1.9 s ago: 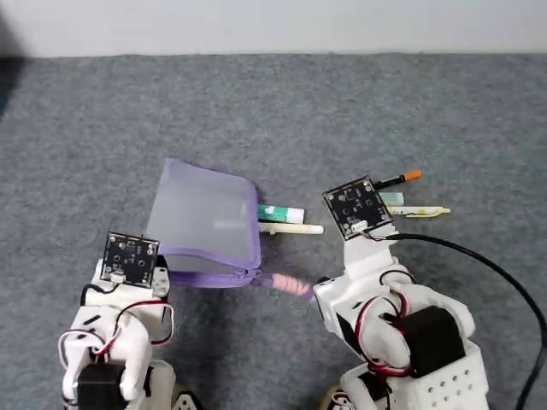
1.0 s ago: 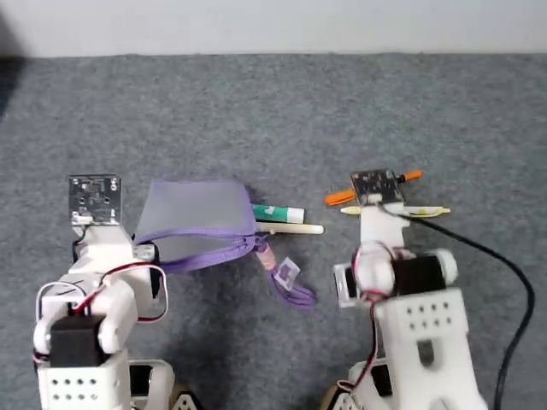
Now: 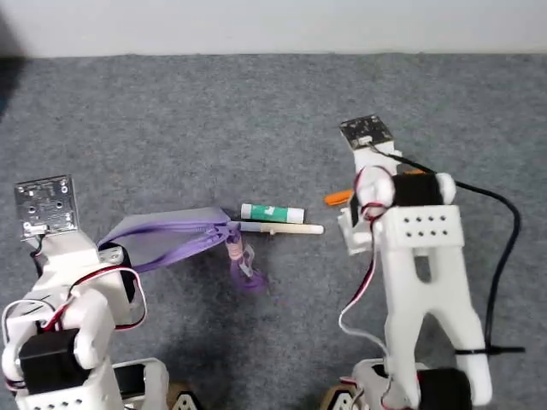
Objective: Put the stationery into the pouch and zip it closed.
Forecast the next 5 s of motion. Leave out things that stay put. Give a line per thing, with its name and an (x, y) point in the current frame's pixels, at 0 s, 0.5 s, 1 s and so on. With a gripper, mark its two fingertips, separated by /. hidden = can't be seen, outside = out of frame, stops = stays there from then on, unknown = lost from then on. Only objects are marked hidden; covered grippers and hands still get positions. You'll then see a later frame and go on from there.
yellow pen: (396, 211) (396, 211) (395, 212) (393, 215) (391, 218) (391, 220) (391, 220) (387, 223) (368, 255) (351, 252) (320, 256)
right gripper: (356, 226)/(385, 212) (371, 218)/(393, 200) (381, 218)/(398, 198) (382, 224)/(396, 203) (384, 230)/(394, 208) (368, 228)/(385, 208) (371, 217)/(385, 206) (366, 221)/(373, 209) (355, 249)/(364, 240) (343, 249)/(353, 241) (314, 257)/(326, 250)

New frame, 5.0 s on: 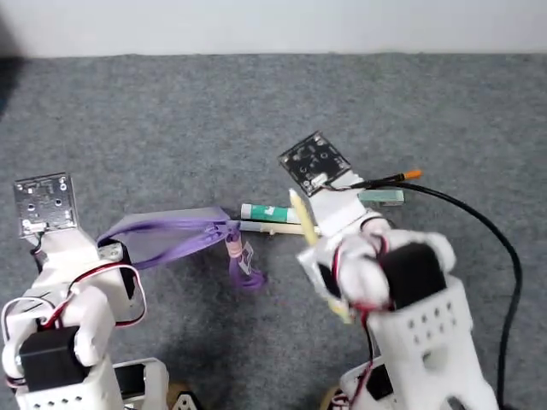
purple mesh zipper pouch: (166, 237) (160, 227) (166, 214) (172, 217) stops
yellow pen: (320, 256) (223, 193) (157, 160) (156, 168) (158, 199) (156, 227) stops
left gripper: (100, 246)/(107, 243) (99, 235)/(106, 231) (107, 224)/(114, 220) stops
right gripper: (314, 257)/(326, 250) (215, 196)/(233, 188) (150, 168)/(169, 157) (147, 171)/(164, 160) (171, 180)/(191, 165) (221, 179)/(249, 158) (275, 190)/(300, 170) (329, 201)/(351, 181) (360, 215)/(380, 194) (360, 227)/(377, 206) (356, 229)/(371, 214)

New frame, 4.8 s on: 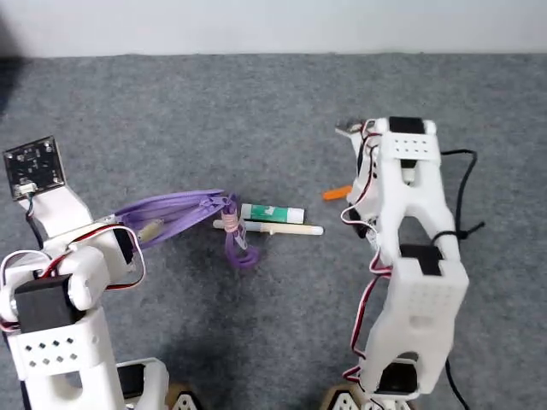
purple mesh zipper pouch: (172, 218) (172, 218) (179, 217) (185, 216) (185, 216) (184, 215) (184, 215) (185, 216) (171, 222) stops
mint green eraser: hidden (351, 224) (309, 214) (241, 191) (190, 190) (169, 199) (173, 212) (178, 220) (169, 222) stops
left gripper: (109, 224)/(116, 220) (109, 224)/(116, 220) (119, 224)/(126, 221) (126, 224)/(132, 221) (126, 224)/(132, 221) (126, 224)/(132, 221) (126, 224)/(132, 221) (126, 224)/(132, 221) (110, 226)/(117, 223) (105, 226)/(111, 223) (104, 226)/(111, 223)
right gripper: (361, 229)/(375, 211) (348, 230)/(365, 218) (299, 227)/(320, 216) (227, 207)/(254, 194) (178, 207)/(203, 192) (159, 215)/(181, 199) (181, 223)/(208, 201) (267, 217)/(300, 202) (282, 228)/(313, 210) (268, 224)/(294, 204) (266, 223)/(287, 203)

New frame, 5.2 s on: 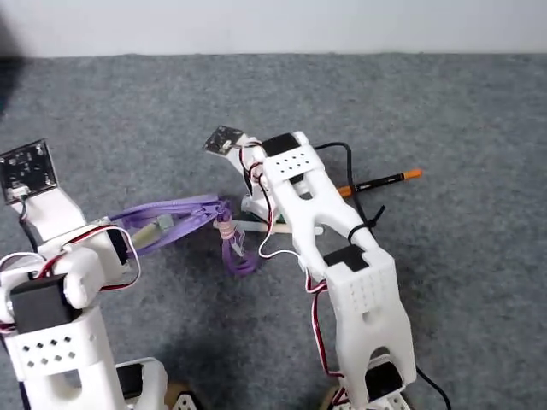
green and white glue stick: (273, 214) (274, 215) hidden hidden hidden (197, 203) (169, 195) (134, 184) (139, 205) (144, 225) (145, 229)
right gripper: (267, 223)/(286, 203) (270, 222)/(285, 206) (274, 224)/(288, 210) (278, 227)/(296, 214) (257, 227)/(278, 214) (196, 221)/(224, 206) (155, 211)/(184, 196) (120, 199)/(147, 184) (189, 187)/(220, 174) (258, 175)/(294, 165) (268, 201)/(298, 186)

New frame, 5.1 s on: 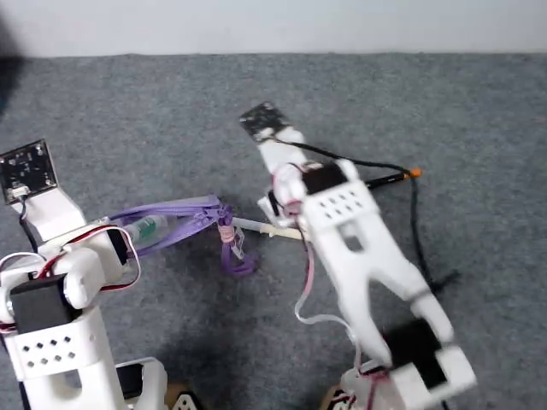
purple mesh zipper pouch: (168, 225) (168, 225) (168, 225) (170, 226) (172, 228) (170, 220) (167, 209) (166, 204) stops
cream and pale blue pen: (269, 229) hidden hidden hidden (308, 243) (317, 249) (305, 234) (230, 173) (158, 135) (144, 141) hidden
left gripper: (104, 226)/(111, 223) (104, 226)/(111, 223) (104, 226)/(111, 223) (107, 228)/(114, 225) (109, 231)/(116, 227) (107, 225)/(114, 221) (104, 213)/(111, 209) (103, 206)/(110, 202) stops
right gripper: (267, 208)/(296, 191) (247, 234)/(273, 215) (246, 233)/(261, 219) (262, 226)/(276, 214) (278, 219)/(292, 209) (295, 225)/(313, 217) (286, 214)/(310, 209) (213, 160)/(238, 156) (141, 126)/(164, 118) (125, 131)/(144, 122) (154, 138)/(185, 120)

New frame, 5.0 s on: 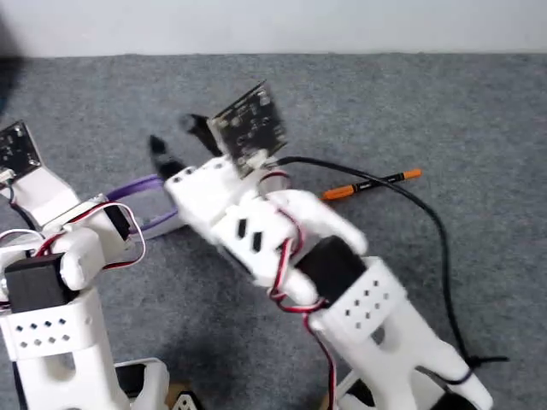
orange and black marker: (373, 184) (373, 184) (373, 184) (373, 184) (367, 217) (347, 235) (325, 246) (273, 220) (213, 194) (154, 168) hidden
right gripper: (154, 138)/(185, 120) (329, 119)/(368, 115) (332, 196)/(358, 174) (335, 205)/(355, 181) (335, 214)/(345, 200) (316, 214)/(325, 205) (292, 214)/(303, 205) (255, 194)/(268, 187) (192, 173)/(207, 162) (129, 151)/(146, 138) (142, 184)/(176, 148)

